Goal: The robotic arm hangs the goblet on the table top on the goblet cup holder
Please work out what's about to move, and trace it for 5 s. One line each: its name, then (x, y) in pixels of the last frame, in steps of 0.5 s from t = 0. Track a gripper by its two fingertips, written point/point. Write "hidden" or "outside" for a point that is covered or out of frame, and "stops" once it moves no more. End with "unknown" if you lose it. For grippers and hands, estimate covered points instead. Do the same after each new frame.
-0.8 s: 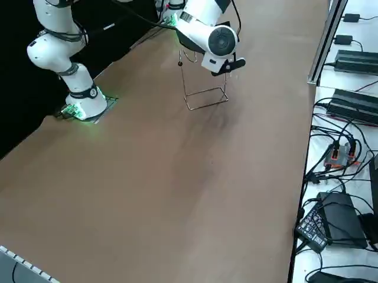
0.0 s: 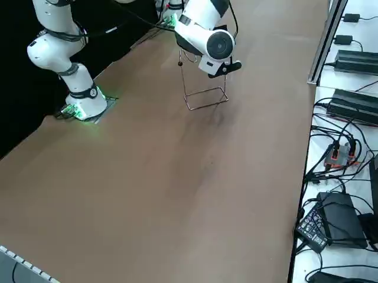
metal wire goblet holder: (204, 78) (204, 78) (204, 78) (205, 78) (206, 77) (206, 77) (206, 77) (203, 78) (199, 79) (196, 80) (196, 80)

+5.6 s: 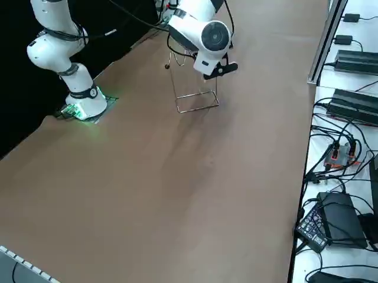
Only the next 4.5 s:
black two-finger gripper: (199, 68)/(214, 64) (199, 67)/(214, 62) (199, 66)/(215, 60) (200, 65)/(215, 58) (202, 73)/(219, 59) (201, 77)/(216, 63) (195, 73)/(211, 60) (185, 62)/(203, 49) (177, 52)/(197, 39) (178, 48)/(197, 34)

